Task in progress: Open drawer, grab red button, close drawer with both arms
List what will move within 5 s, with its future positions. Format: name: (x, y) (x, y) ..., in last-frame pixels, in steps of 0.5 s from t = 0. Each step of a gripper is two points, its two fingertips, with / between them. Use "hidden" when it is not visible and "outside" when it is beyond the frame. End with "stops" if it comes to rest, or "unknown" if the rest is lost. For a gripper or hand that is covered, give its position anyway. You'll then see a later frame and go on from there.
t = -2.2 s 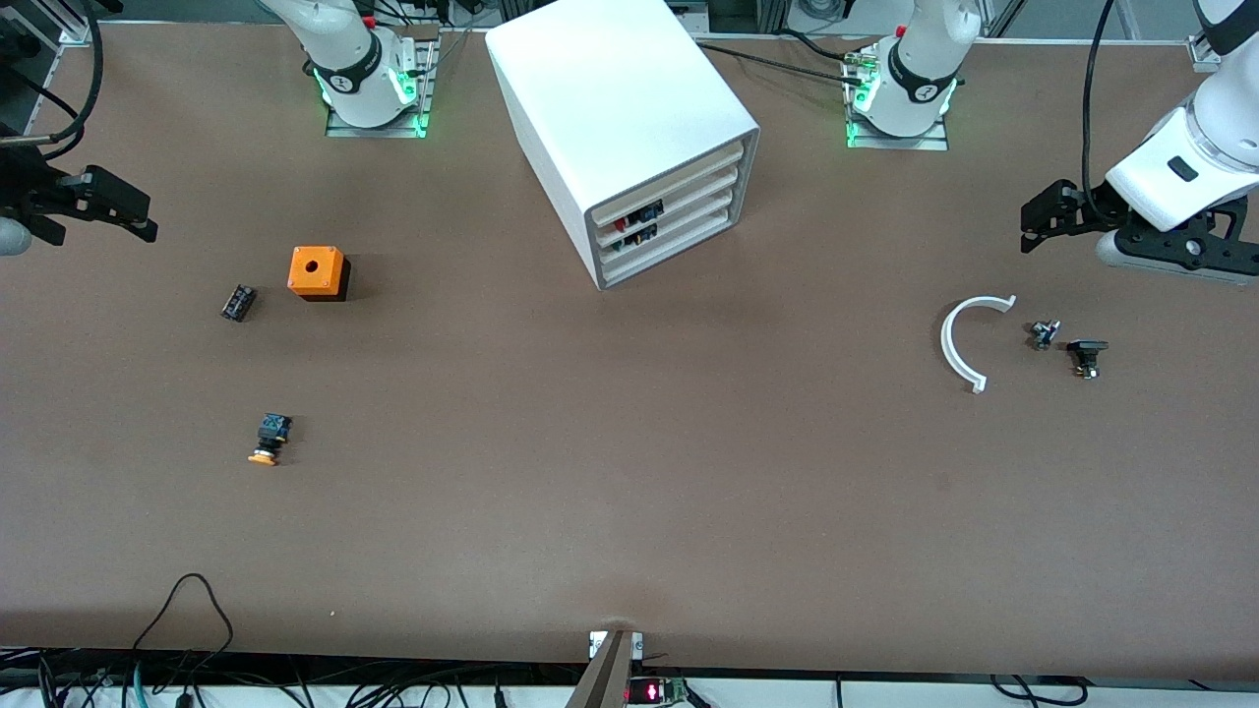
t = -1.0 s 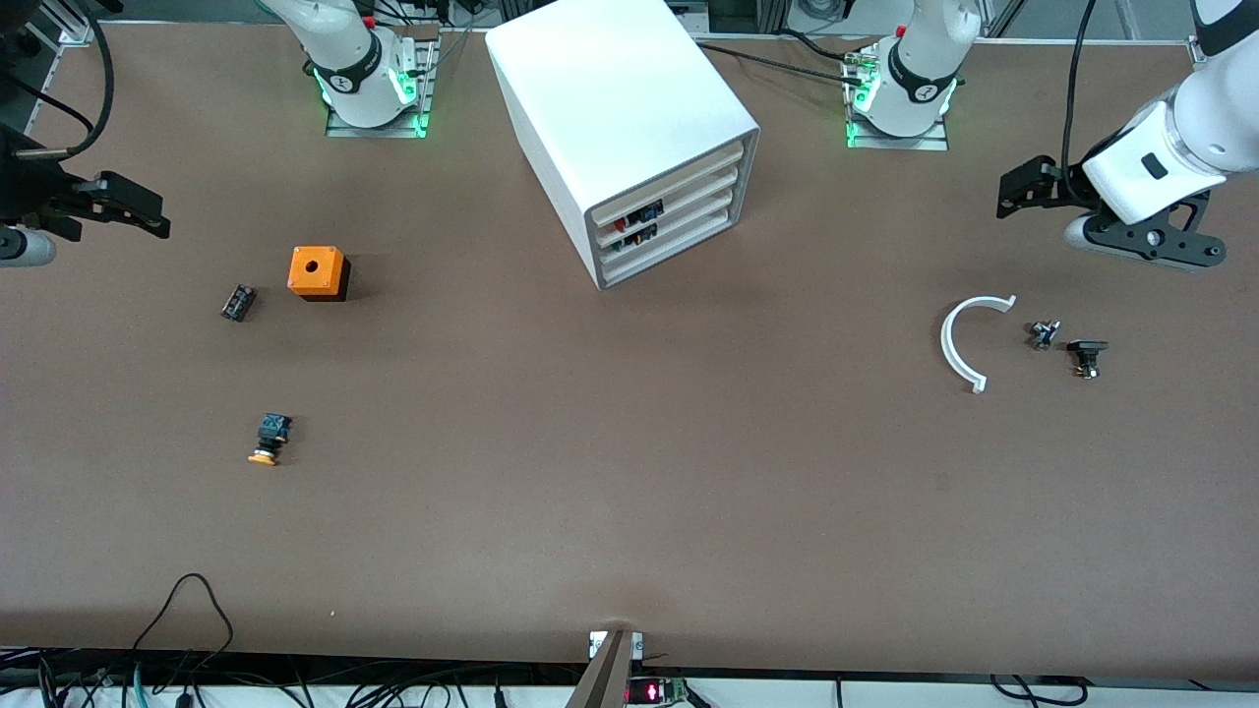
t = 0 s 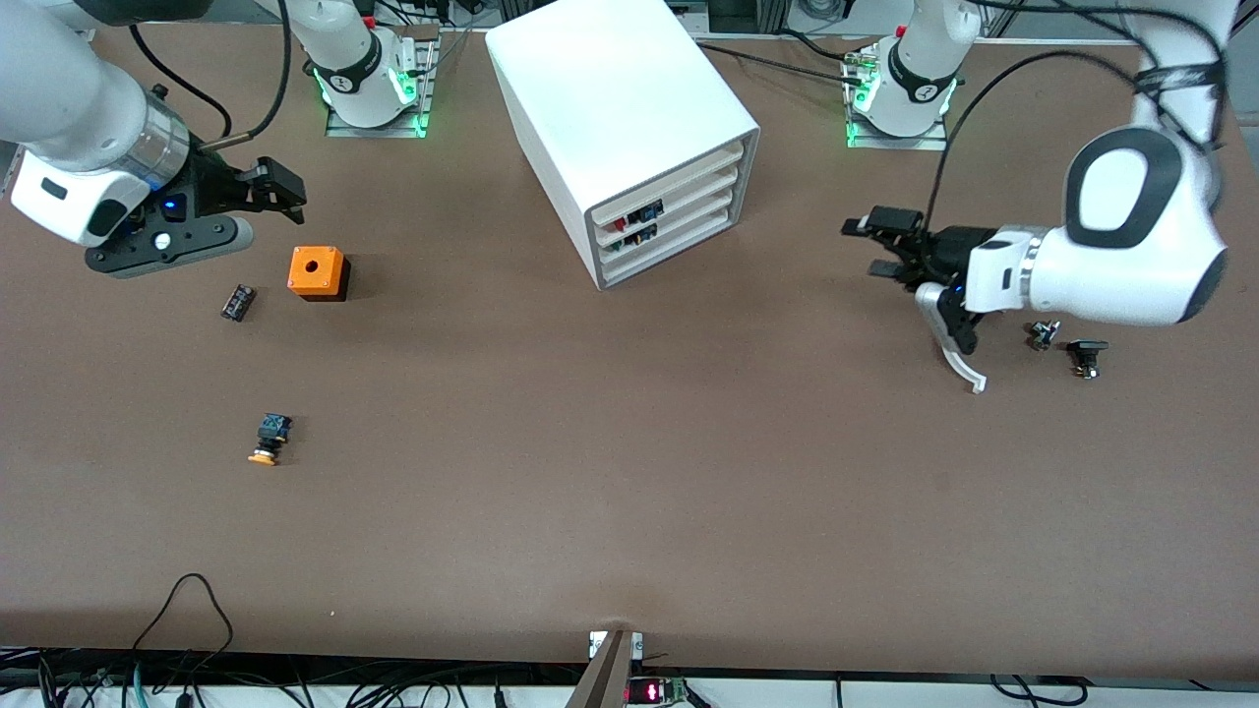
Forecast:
white drawer: (629, 147) (629, 147) (629, 147) (629, 147) (629, 147) (641, 163) (667, 201) (687, 231) (694, 244) stops
red push button: (639, 216) (639, 216) (639, 216) (639, 216) (639, 216) (651, 233) (680, 271) (701, 302) (708, 317) stops
robot's left gripper: (846, 226)/(872, 264) (781, 229)/(789, 265) (732, 210)/(739, 241) (708, 201)/(711, 220) (698, 189)/(700, 205) (695, 191)/(696, 196) (717, 222)/(718, 227) (767, 288)/(767, 293) (772, 288)/(774, 306) (808, 275)/(817, 306) (853, 281)/(886, 305)
robot's right gripper: (216, 236)/(294, 218) (274, 228)/(351, 208) (359, 236)/(434, 232) (440, 246)/(509, 264) (508, 262)/(565, 300) (552, 273)/(598, 318) (584, 283)/(625, 330) (580, 291)/(621, 339) (593, 287)/(634, 334) (644, 283)/(684, 328) (680, 291)/(716, 335)

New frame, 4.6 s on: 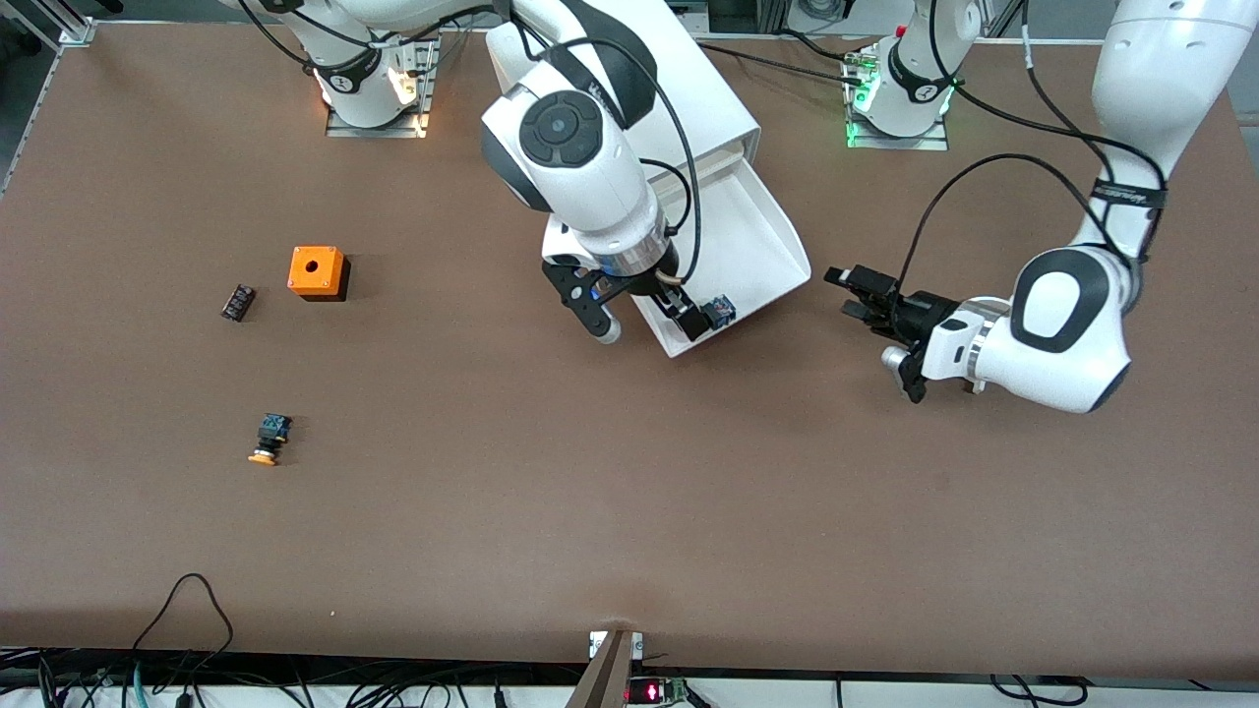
white drawer: (694, 244) (694, 244) (694, 244) (694, 244) (694, 244) (694, 244) (694, 244) (694, 244) (692, 241) (684, 232) (668, 210)
red push button: (708, 317) (708, 317) (708, 317) (705, 317) (702, 318) (685, 325) (615, 355) (511, 384) (405, 398) (299, 416) (259, 423)
robot's left gripper: (825, 274)/(841, 304) (867, 288)/(906, 311) (915, 316)/(975, 341) (935, 333)/(1001, 357) (929, 347)/(994, 367) (927, 347)/(992, 367) (906, 348)/(973, 360) (822, 370)/(885, 364) (757, 364)/(809, 344) (731, 332)/(779, 309) (699, 298)/(746, 273)
robot's right gripper: (654, 288)/(693, 333) (689, 289)/(724, 332) (694, 287)/(729, 328) (703, 297)/(723, 321) (711, 301)/(726, 319) (694, 307)/(711, 324) (616, 335)/(635, 352) (511, 361)/(535, 374) (391, 377)/(419, 384) (283, 397)/(312, 401) (228, 410)/(258, 411)

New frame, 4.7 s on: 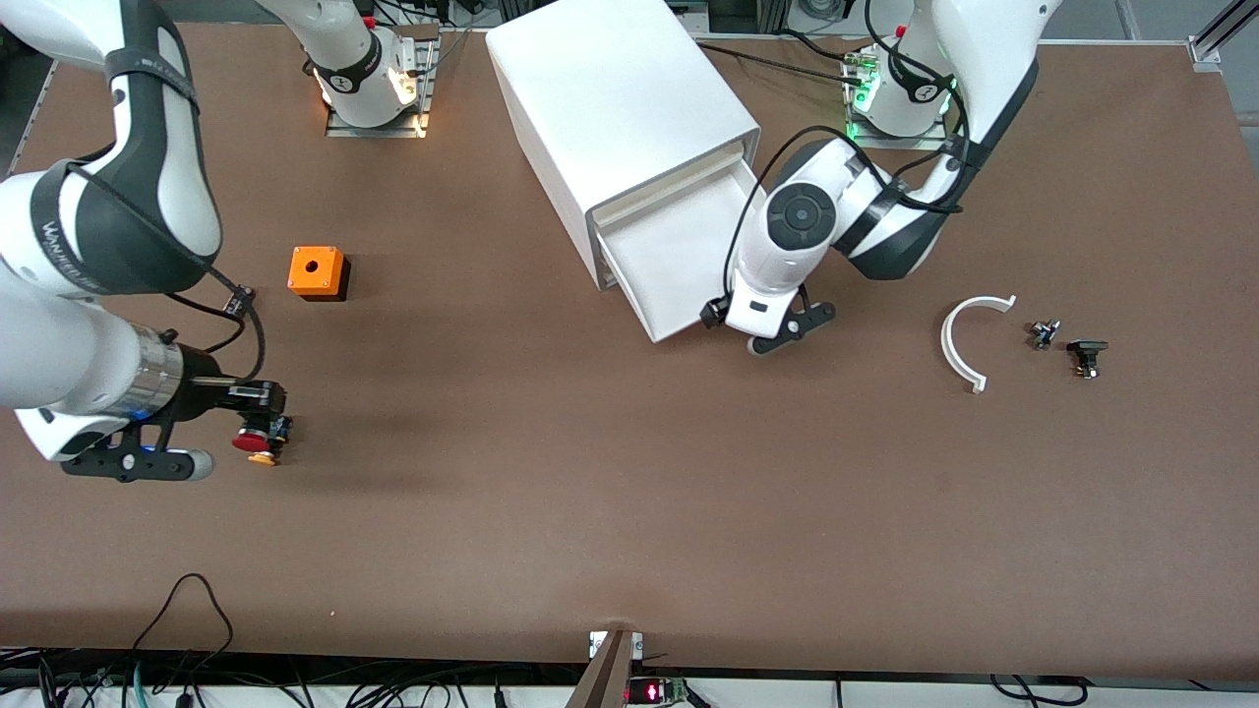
white drawer: (681, 228) (660, 197) (640, 166) (631, 151) stops
red push button: (256, 423) (261, 423) (265, 423) (281, 429) (310, 436) stops
robot's left gripper: (718, 319)/(765, 295) (693, 287)/(740, 263) (678, 259)/(725, 237) (667, 241)/(715, 221) (663, 233)/(711, 213) (663, 233)/(711, 213) (686, 245)/(737, 226) (751, 269)/(811, 255) (843, 268)/(913, 265) (976, 251)/(1055, 263) (1062, 277)/(1143, 293)
robot's right gripper: (251, 402)/(280, 404) (234, 416)/(262, 416) (254, 408)/(280, 408) (274, 417)/(298, 418) (302, 425)/(324, 426) (305, 427)/(331, 429) (264, 431)/(317, 433) (208, 397)/(269, 397) (153, 336)/(220, 339) (100, 265)/(179, 272) (70, 244)/(154, 250)

